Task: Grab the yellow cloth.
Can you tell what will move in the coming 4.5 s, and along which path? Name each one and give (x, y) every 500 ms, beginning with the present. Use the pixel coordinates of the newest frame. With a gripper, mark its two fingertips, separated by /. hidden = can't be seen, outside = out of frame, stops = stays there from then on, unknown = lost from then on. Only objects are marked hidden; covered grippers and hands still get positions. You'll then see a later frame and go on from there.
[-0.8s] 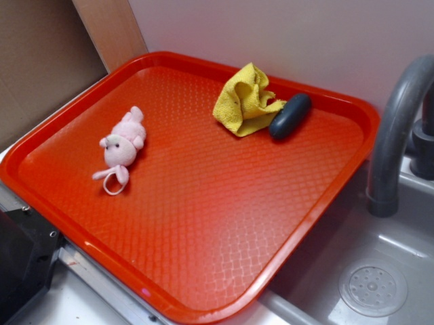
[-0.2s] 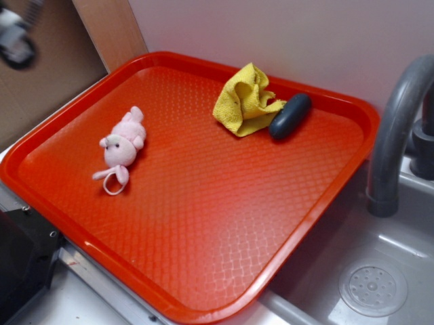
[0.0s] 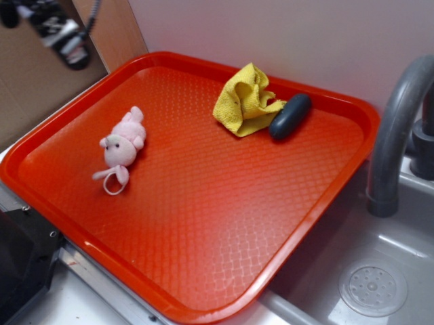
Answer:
yellow cloth: (245, 102) (245, 102) (245, 102) (245, 102) (249, 107) (253, 112) (235, 116) (180, 106) (113, 30) (100, 0)
robot's right gripper: (58, 35)/(80, 56) (115, 36)/(130, 56) (115, 36)/(131, 55) (199, 53)/(212, 78) (247, 78)/(255, 105) (272, 103)/(277, 134) (258, 100)/(266, 120) (188, 111)/(195, 123) (110, 28)/(122, 36) outside

